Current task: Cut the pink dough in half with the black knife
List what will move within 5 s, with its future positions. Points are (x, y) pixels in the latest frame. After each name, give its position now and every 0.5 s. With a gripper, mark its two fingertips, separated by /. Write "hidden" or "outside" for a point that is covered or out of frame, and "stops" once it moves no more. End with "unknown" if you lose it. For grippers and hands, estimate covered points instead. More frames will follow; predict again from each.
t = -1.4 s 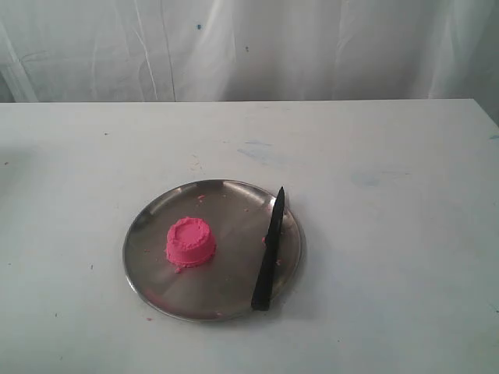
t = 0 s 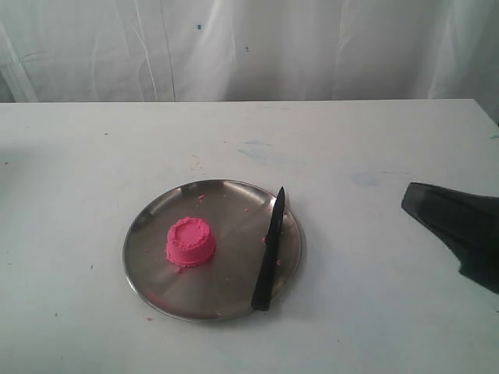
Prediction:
robot's right gripper: (405, 194)/(405, 194) outside (402, 232)/(402, 232) (328, 193)/(345, 190) (289, 157)/(305, 144) (302, 195)/(317, 197) (280, 231)/(300, 239) (257, 241)/(283, 250) (247, 249)/(275, 256) (241, 260)/(270, 267) (242, 267)/(267, 273)

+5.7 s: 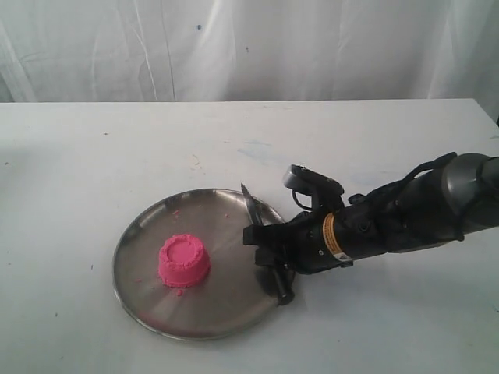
black knife: (266, 245) (259, 187) (211, 158) (264, 238) (221, 269) (216, 261) (216, 261) (216, 261) (214, 263) stops
robot's left gripper: outside outside outside outside outside outside outside outside (48, 238)/(67, 239) (94, 186)/(116, 187) (116, 194)/(136, 195)
robot's right gripper: (256, 262)/(266, 265) (260, 207)/(270, 205) (203, 152)/(215, 144) (284, 276)/(293, 264) (226, 292)/(234, 280) (227, 277)/(236, 266) (225, 277)/(234, 266) (225, 277)/(234, 266) (224, 284)/(233, 273) (217, 296)/(226, 285) (222, 279)/(231, 269)

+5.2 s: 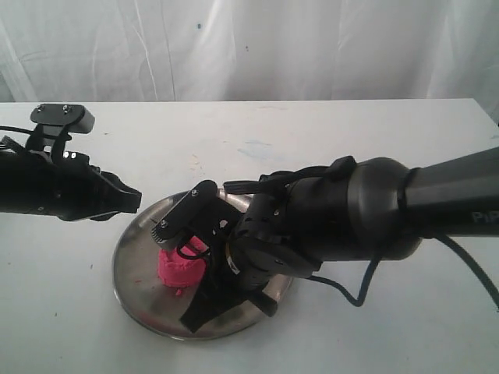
black knife: (211, 263) (210, 264) (209, 264) (208, 264) (208, 263) (208, 262) (210, 268) (211, 274) stops
robot's left gripper: (123, 200)/(143, 200) (128, 203)/(148, 203) (137, 217)/(152, 217) (153, 217)/(155, 217) (162, 222)/(165, 222) (159, 212)/(161, 212) (162, 237)/(165, 237) (162, 245)/(164, 245) (156, 222)/(158, 223) (155, 223)/(158, 223) (160, 225)/(162, 225)
robot's right gripper: (222, 285)/(231, 275) (219, 286)/(228, 276) (217, 288)/(226, 278) (217, 288)/(226, 278) (219, 287)/(228, 277) (219, 287)/(228, 277) (219, 291)/(228, 282) (222, 301)/(230, 291) stops

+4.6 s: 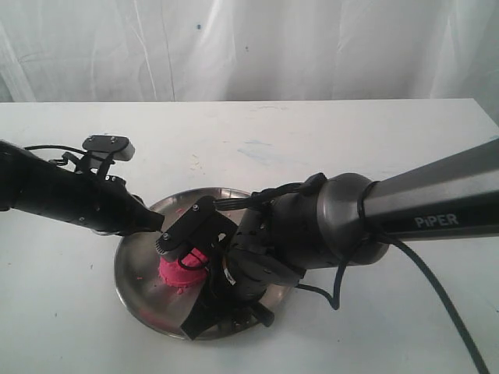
black knife: (211, 273) (211, 273) (213, 273) (214, 273) (214, 274) (222, 271) (230, 269) (232, 269) (232, 271) (224, 284) (217, 280)
robot's left gripper: (156, 225)/(158, 225) (160, 231)/(163, 231) (168, 230)/(171, 230) (168, 209)/(170, 209) (160, 164)/(162, 164) (153, 145)/(156, 146) (126, 155)/(129, 155) (98, 153)/(101, 153) (83, 151)/(85, 152) (56, 201)/(58, 203) (56, 210)/(58, 212)
robot's right gripper: (222, 301)/(231, 291) (222, 301)/(230, 291) (227, 300)/(236, 291) (228, 300)/(237, 290) (228, 305)/(237, 296) (240, 304)/(248, 294) (249, 291)/(257, 282) (250, 298)/(258, 289) (250, 298)/(258, 289) (238, 316)/(247, 307) (228, 314)/(237, 305)

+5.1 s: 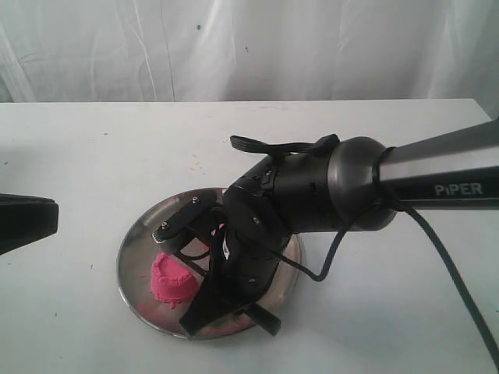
black knife: (215, 280) (225, 270) (218, 273) (217, 279) (212, 284) stops
robot's left gripper: (57, 214)/(60, 216) (59, 217)/(62, 218) (62, 219)/(64, 221) (64, 221)/(66, 222) (51, 210)/(53, 211) (46, 209)/(48, 211) (46, 209)/(48, 211) (46, 209)/(48, 211) (43, 200)/(45, 201) stops
robot's right gripper: (226, 307)/(235, 298) (231, 297)/(241, 290) (224, 300)/(233, 293) (218, 297)/(234, 285) (216, 282)/(233, 270) (217, 214)/(233, 207) (265, 146)/(265, 146) (278, 171)/(278, 171) (328, 204)/(328, 204) (467, 273)/(467, 273) (489, 275)/(489, 275)

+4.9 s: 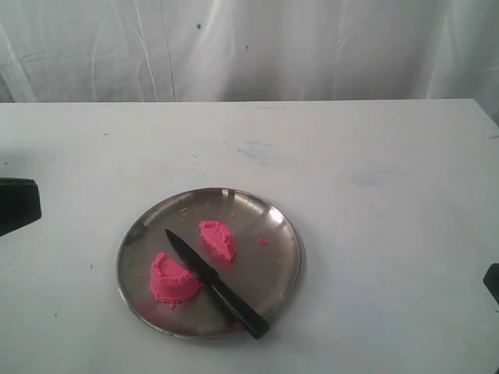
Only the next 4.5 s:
robot's left gripper: (42, 196)/(44, 197) (42, 196)/(44, 197) (42, 199)/(43, 200) outside outside outside stops

